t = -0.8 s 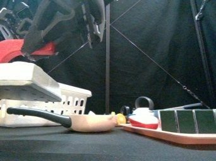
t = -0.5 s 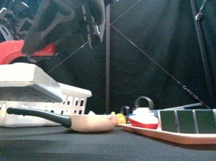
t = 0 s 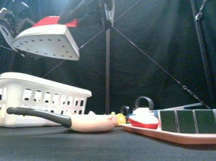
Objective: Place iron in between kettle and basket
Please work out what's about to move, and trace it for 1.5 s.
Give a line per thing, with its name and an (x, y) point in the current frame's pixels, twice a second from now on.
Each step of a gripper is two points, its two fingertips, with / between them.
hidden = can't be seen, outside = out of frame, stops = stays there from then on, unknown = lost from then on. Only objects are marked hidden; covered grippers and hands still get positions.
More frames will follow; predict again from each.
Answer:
white toy iron with red handle: (49, 40) (64, 61) (78, 82) (92, 104)
right gripper: (59, 23)/(64, 28) (71, 48)/(75, 51) (82, 73)/(85, 75) (93, 97)/(96, 99)

